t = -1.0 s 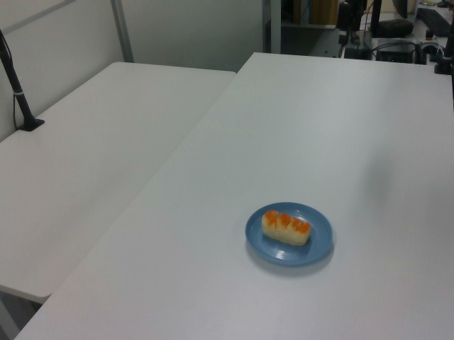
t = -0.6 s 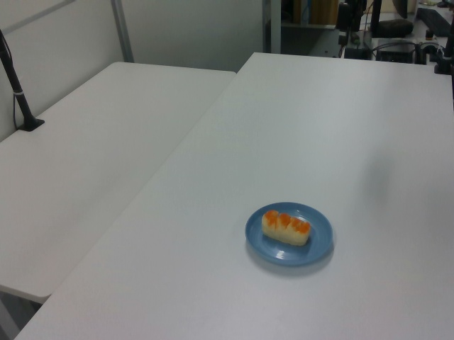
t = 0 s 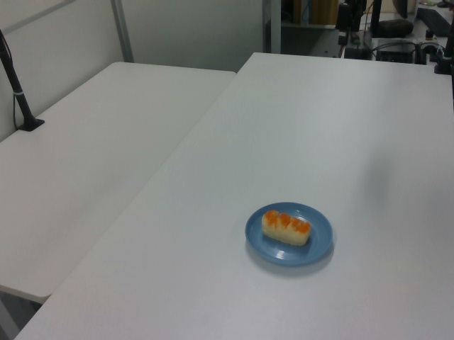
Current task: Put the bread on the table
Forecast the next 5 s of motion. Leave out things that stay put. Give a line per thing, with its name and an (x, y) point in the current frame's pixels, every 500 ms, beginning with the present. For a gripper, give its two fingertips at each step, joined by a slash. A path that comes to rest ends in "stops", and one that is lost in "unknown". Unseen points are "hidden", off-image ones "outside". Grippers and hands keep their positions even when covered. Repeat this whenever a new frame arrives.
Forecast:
yellow bread with orange top: (286, 228) (286, 228) (286, 228) (286, 228) (286, 228) (286, 229) (285, 227) (285, 208) (286, 142) (297, 135) (300, 145)
gripper: (354, 33)/(343, 46) (351, 40)/(340, 53) (337, 58)/(332, 74) (333, 112)/(328, 133) (310, 172)/(302, 195) (290, 207)/(276, 228) (289, 222)/(280, 237) (284, 208)/(283, 210) (286, 139)/(284, 141) (297, 134)/(296, 136) (302, 144)/(300, 148)

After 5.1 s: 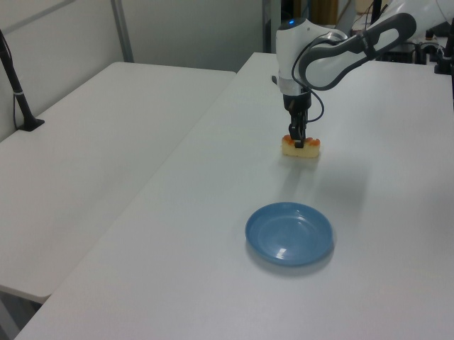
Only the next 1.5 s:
gripper: (302, 142)/(300, 148) (313, 100)/(305, 116) (352, 37)/(340, 51) (354, 33)/(342, 43)

